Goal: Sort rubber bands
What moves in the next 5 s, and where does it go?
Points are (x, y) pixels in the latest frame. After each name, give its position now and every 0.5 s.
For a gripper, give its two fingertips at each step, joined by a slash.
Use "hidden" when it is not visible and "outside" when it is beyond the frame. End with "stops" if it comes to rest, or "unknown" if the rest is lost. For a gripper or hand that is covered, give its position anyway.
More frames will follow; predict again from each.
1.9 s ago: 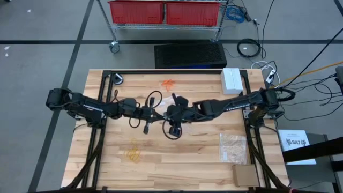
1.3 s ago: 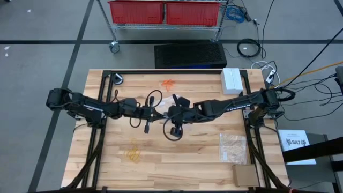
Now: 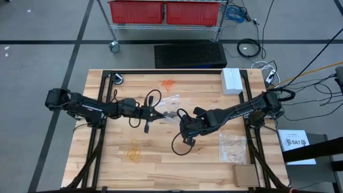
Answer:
robot's right gripper: (188, 128)/(189, 128) (187, 131)/(189, 128) (179, 119)/(180, 119) (175, 118)/(175, 118) (173, 122)/(173, 122) (173, 117)/(173, 117) (168, 120)/(168, 120) (164, 121)/(165, 120) (163, 122)/(164, 119) (167, 120)/(167, 120) (166, 122)/(167, 117)

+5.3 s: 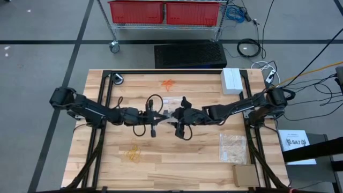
clear plastic zip bag: (170, 118) (169, 114) (163, 110) (157, 112) (152, 112) stops
pile of yellow rubber bands: (133, 153) (133, 153) (133, 153) (133, 153) (133, 153) (133, 153) (135, 152) (148, 149) hidden hidden hidden
robot's left gripper: (169, 117)/(169, 117) (163, 109)/(163, 109) (151, 109)/(151, 109) (144, 112)/(144, 112) (139, 111)/(139, 111) stops
robot's right gripper: (168, 122)/(170, 116) (175, 121)/(176, 113) (162, 142)/(162, 134) (145, 157)/(142, 150) (137, 157)/(134, 150) (136, 154)/(134, 147) (138, 150)/(138, 150) (157, 145)/(157, 145) (180, 139)/(180, 139) (188, 138)/(188, 138) (194, 138)/(194, 138)

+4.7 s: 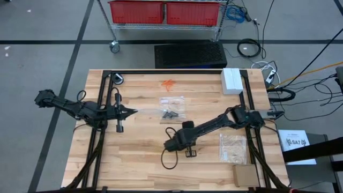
clear plastic zip bag: (151, 112) (151, 112) (151, 112) (151, 112) (152, 112) (152, 113) (152, 113) (154, 114) (156, 115) stops
robot's left gripper: (138, 111)/(138, 111) (138, 111)/(138, 111) (138, 111)/(138, 111) (138, 111)/(138, 111) (139, 112)/(139, 112) (139, 113)/(139, 113) (139, 113)/(139, 113) (139, 112)/(139, 112) (143, 114)/(143, 114) stops
robot's right gripper: (191, 139)/(191, 139) (197, 137)/(197, 137) (188, 141)/(190, 134) (163, 148)/(166, 140) (155, 154)/(158, 145) (157, 153)/(158, 150) (156, 152)/(156, 152) (155, 140)/(155, 140) (155, 117)/(155, 117) (156, 108)/(156, 108) (156, 110)/(156, 110)

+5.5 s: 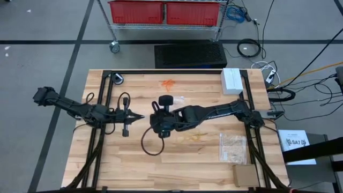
robot's right gripper: (156, 113)/(156, 113) (156, 117)/(156, 117) (155, 118)/(155, 118) (156, 115)/(156, 115) (155, 116)/(155, 116) (157, 115)/(157, 115) (155, 115)/(155, 115) (154, 119)/(154, 116) (160, 116)/(160, 110) (174, 125)/(175, 119) (175, 131)/(176, 125)

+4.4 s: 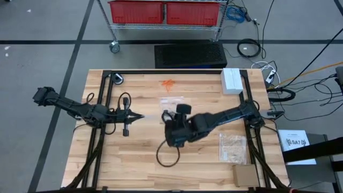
robot's right gripper: (172, 125)/(174, 118) (174, 130)/(176, 124) (176, 133)/(179, 127) (167, 126)/(170, 121) (162, 126)/(163, 123) (157, 125)/(157, 124) (154, 116)/(154, 116) (153, 112)/(153, 112) (152, 114)/(152, 114) (151, 119)/(151, 119) (150, 124)/(152, 119)

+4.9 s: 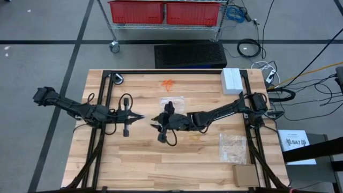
clear plastic zip bag: (158, 118) (158, 117) (160, 118) (162, 118) (162, 117) (161, 121) (161, 121) (162, 121) (164, 122) (166, 111) (167, 105)
robot's left gripper: (144, 117)/(144, 117) (145, 117)/(145, 117) (149, 117)/(149, 117) (149, 118)/(149, 118) (148, 115)/(148, 115) (148, 119)/(148, 119) (148, 119)/(148, 119) (152, 121)/(152, 121) (155, 120)/(155, 120) (154, 111)/(154, 111) (155, 105)/(155, 105)
robot's right gripper: (150, 124)/(152, 119) (152, 123)/(153, 117) (154, 121)/(155, 117) (177, 136)/(177, 134) (184, 135)/(184, 135) (175, 127)/(177, 122) (174, 124)/(175, 121) (173, 121)/(173, 120) (175, 124)/(175, 124) (184, 129)/(185, 125) (190, 137)/(192, 131)

